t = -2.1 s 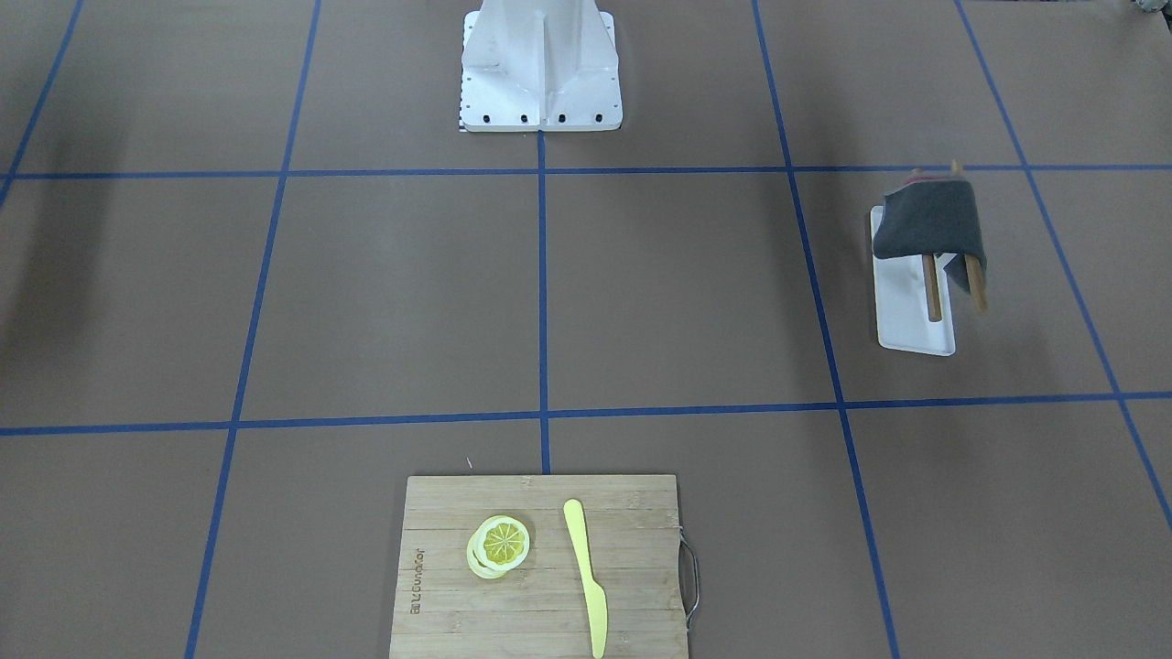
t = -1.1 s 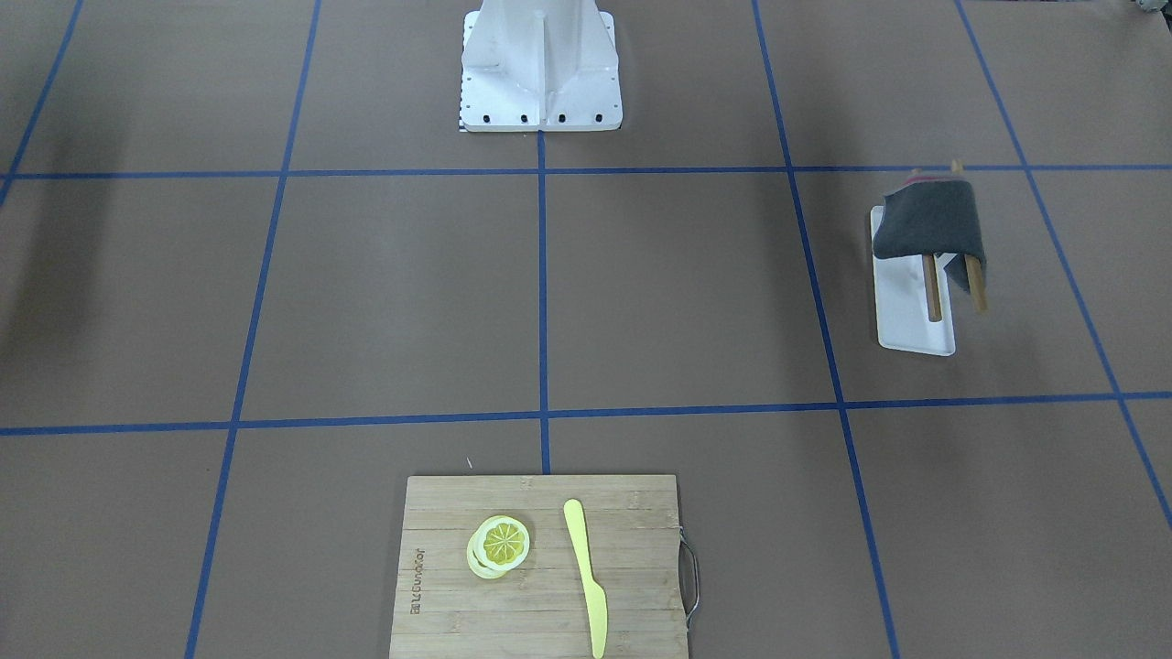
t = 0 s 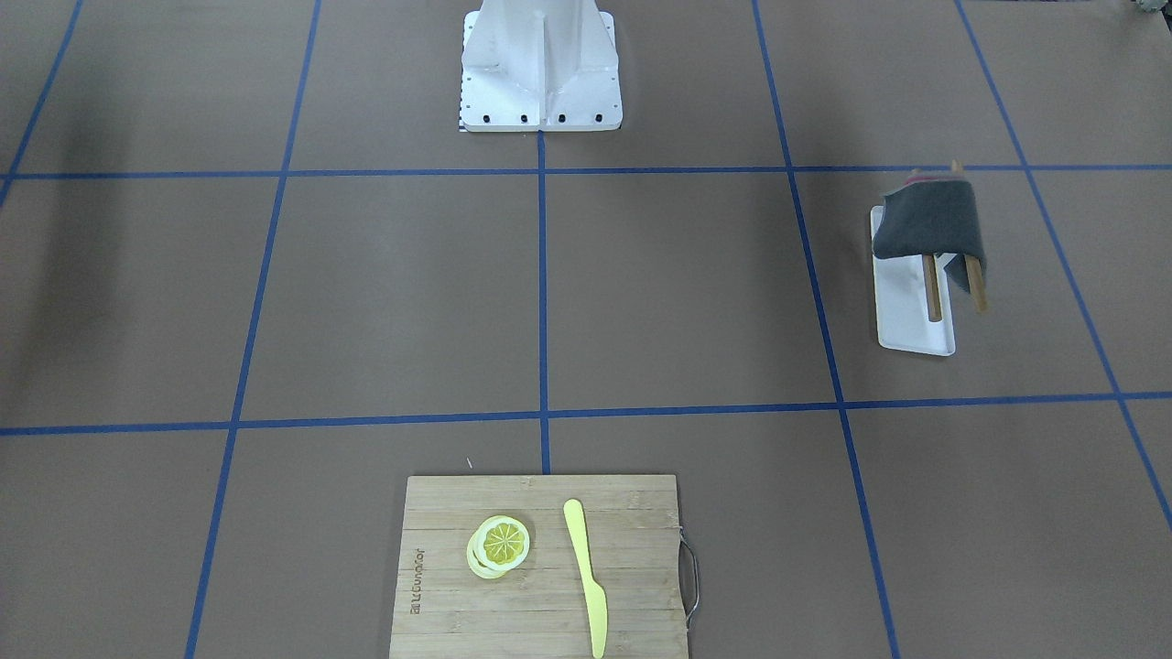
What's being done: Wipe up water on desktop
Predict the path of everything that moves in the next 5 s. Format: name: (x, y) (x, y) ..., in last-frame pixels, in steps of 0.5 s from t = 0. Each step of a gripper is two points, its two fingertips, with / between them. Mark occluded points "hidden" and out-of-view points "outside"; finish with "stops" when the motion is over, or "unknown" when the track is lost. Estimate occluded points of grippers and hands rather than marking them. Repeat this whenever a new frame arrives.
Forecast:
dark grey cloth: (930, 223) (930, 223) (930, 223) (930, 223) (930, 223) (930, 223) (930, 223) (930, 223) (933, 232) (936, 241) (939, 250)
robot's left gripper: outside outside outside (1138, 226)/(1078, 205) (1052, 232)/(1000, 210) (1009, 240)/(971, 224) (988, 245)/(963, 234) (975, 243)/(968, 240) (972, 239)/(970, 238) (971, 238)/(969, 238) (964, 248)/(963, 247)

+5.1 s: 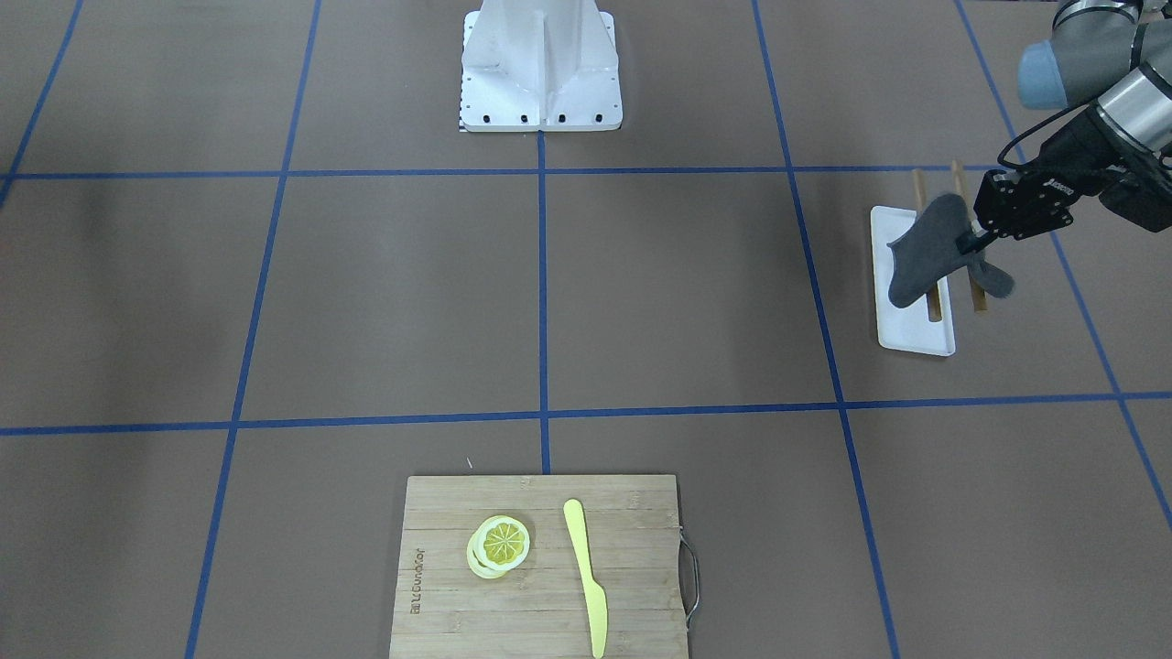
dark grey cloth: (939, 251) (833, 278) (726, 304) (630, 302) (544, 266) (492, 239) (474, 219) (456, 200) (445, 202) (437, 213) (411, 228)
robot's left gripper: (962, 250)/(960, 250) (918, 271)/(916, 271) (797, 299)/(795, 299) (642, 298)/(641, 299) (577, 262)/(577, 262) (514, 212)/(513, 213) (492, 196)/(492, 196) (485, 186)/(484, 186) (494, 184)/(493, 185) (539, 186)/(526, 189) (619, 208)/(578, 207)
robot's right gripper: outside (30, 236)/outside (158, 233)/(68, 275) (235, 229)/(157, 272) (342, 232)/(274, 271) (405, 221)/(344, 257) (448, 208)/(394, 240) (451, 210)/(410, 235) (426, 223)/(423, 224) (423, 222)/(420, 223) (398, 234)/(395, 236)

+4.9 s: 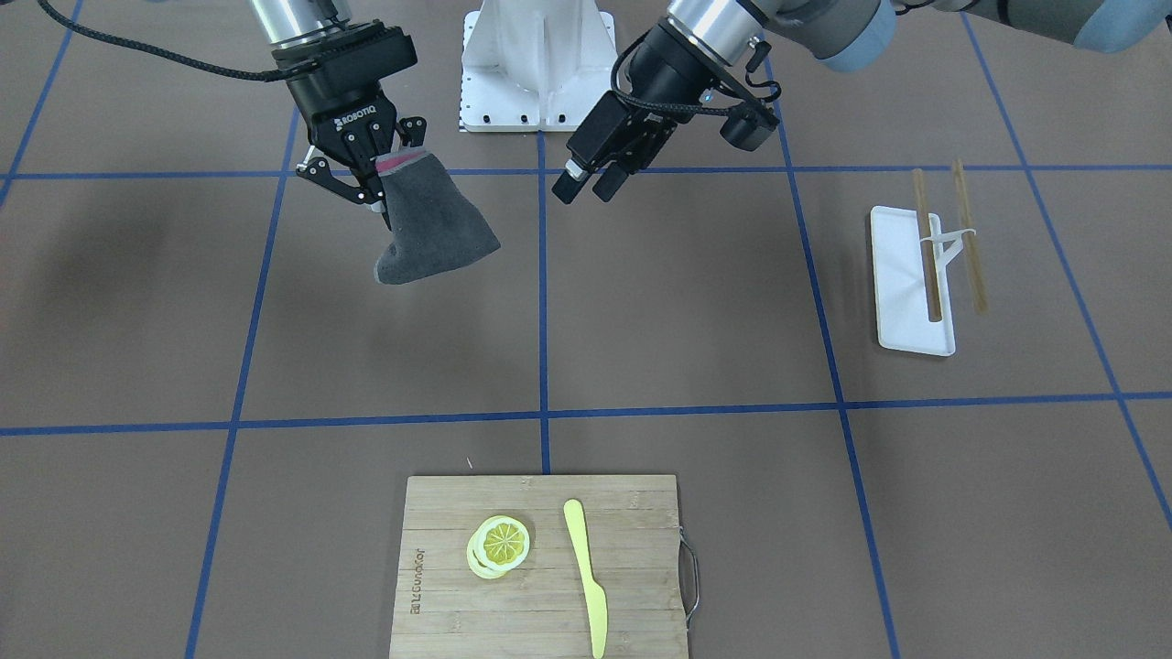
dark grey cloth: (430, 221) (322, 259) (213, 296) (101, 306) (41, 300) (46, 320) (83, 370) (179, 383) (223, 365) (239, 337) (256, 309)
robot's left gripper: (600, 198)/(563, 197) (729, 246)/(675, 243) (921, 244)/(856, 235) (1120, 233)/(1046, 220) outside outside stops
robot's right gripper: (405, 230)/(403, 232) (322, 268)/(318, 270) (191, 303)/(188, 304) (67, 309)/(63, 310) (2, 295)/outside outside (45, 350)/(42, 350) (158, 365)/(155, 365) (293, 350)/(290, 350) (372, 319)/(369, 320) (260, 293)/(257, 293)

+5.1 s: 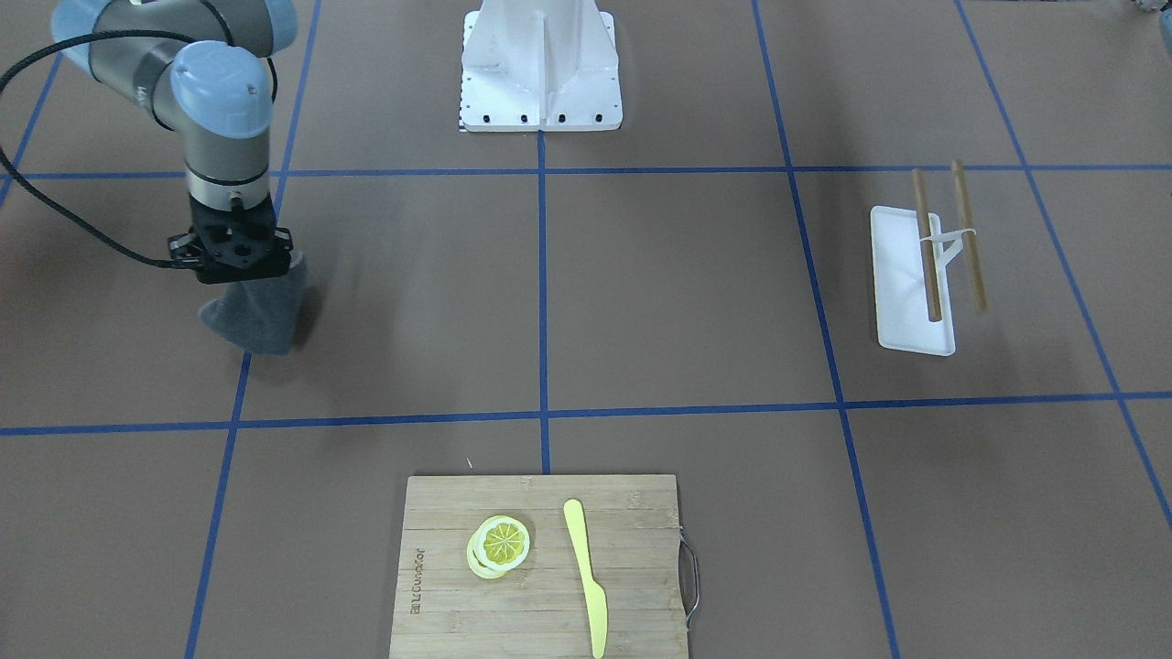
dark grey cloth: (258, 306) (276, 304) (293, 303) (349, 285) (379, 262) (280, 264) (145, 257) (188, 260) (287, 252) (412, 229) (312, 235)
robot's right gripper: (243, 290)/(240, 290) (92, 257)/(89, 258) (194, 283)/(191, 283) (362, 265)/(360, 266) (381, 246)/(379, 246) (253, 247)/(251, 247) (105, 233)/(102, 233) (134, 241)/(132, 241) (278, 233)/(276, 233) (417, 219)/(414, 219) (385, 218)/(382, 218)

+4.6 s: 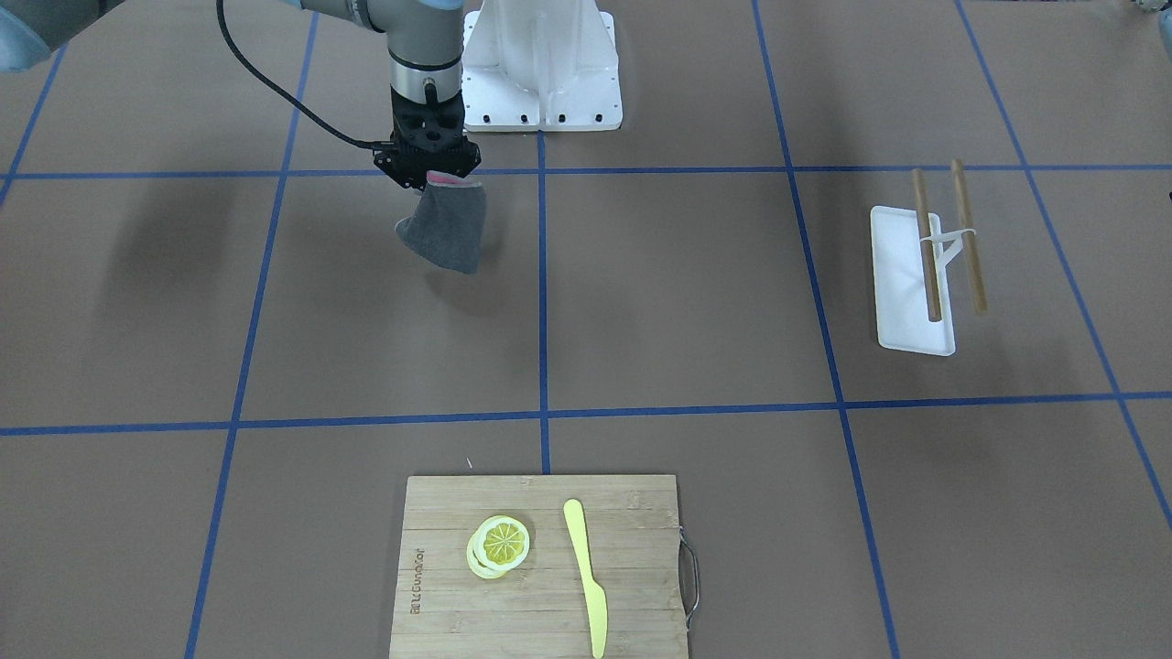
dark grey cloth: (445, 223) (265, 239) (85, 254) hidden hidden hidden hidden hidden hidden hidden hidden
robot's left gripper: outside outside/(1165, 196) outside/(1153, 164) stops
robot's right gripper: (432, 211)/(429, 211) (337, 229)/(334, 230) (81, 247)/(78, 248) outside outside outside outside outside outside outside outside

